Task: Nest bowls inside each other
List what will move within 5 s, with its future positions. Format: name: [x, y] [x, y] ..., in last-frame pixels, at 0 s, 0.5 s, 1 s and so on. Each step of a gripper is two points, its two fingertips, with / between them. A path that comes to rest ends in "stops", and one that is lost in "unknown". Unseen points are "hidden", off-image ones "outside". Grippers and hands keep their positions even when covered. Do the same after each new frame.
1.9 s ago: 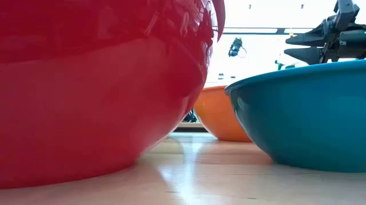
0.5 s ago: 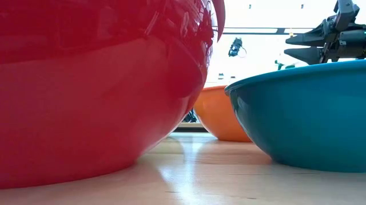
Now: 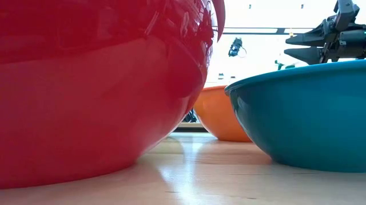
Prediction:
black robot gripper: [285, 41]/[284, 51] [285, 41]/[284, 51] [289, 26]/[285, 37] outside outside outside outside outside [280, 100]/[301, 98] [278, 99]/[294, 98] [276, 99]/[285, 98]

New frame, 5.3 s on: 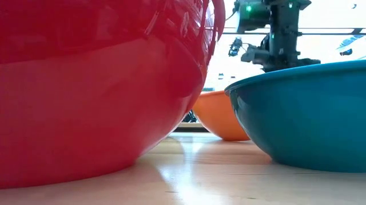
large red bowl: [94, 84] [94, 84] [94, 84] [94, 84] [94, 84] [94, 84] [94, 84] [94, 84] [96, 84] [102, 84] [101, 84]
orange bowl: [236, 113] [234, 104] [232, 112] [232, 112] [231, 111] [228, 108] hidden hidden hidden hidden hidden
black robot gripper: [274, 98]/[279, 98] [272, 91]/[279, 91] [269, 104]/[283, 103] [266, 108]/[281, 107] [266, 109]/[271, 108] [260, 99]/[265, 99] outside outside outside outside outside

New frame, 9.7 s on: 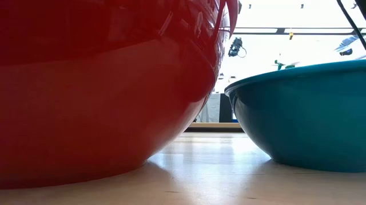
teal blue bowl: [313, 114] [313, 114] [313, 114] [313, 114] [313, 114] [313, 114] [312, 115] [307, 115] [301, 101] [243, 17] hidden
black robot gripper: outside [232, 55]/[226, 50] [255, 64]/[249, 59] [264, 28]/[256, 20] [296, 61]/[288, 50] [317, 90]/[311, 81] [319, 108]/[317, 100] [316, 108]/[314, 104] [299, 83]/[301, 80] outside outside

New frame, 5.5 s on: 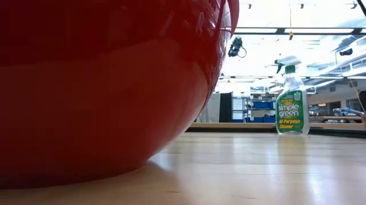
large red bowl: [104, 84] [104, 84] [105, 84] [110, 84] [114, 84] stops
small pink bowl: hidden hidden hidden hidden hidden hidden hidden hidden hidden [360, 97] [304, 26]

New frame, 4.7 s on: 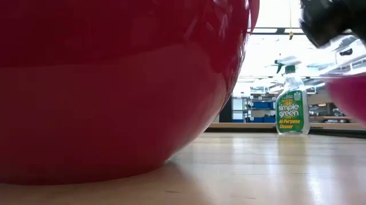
small pink bowl: [360, 97] [285, 3] hidden hidden hidden hidden hidden hidden hidden hidden hidden

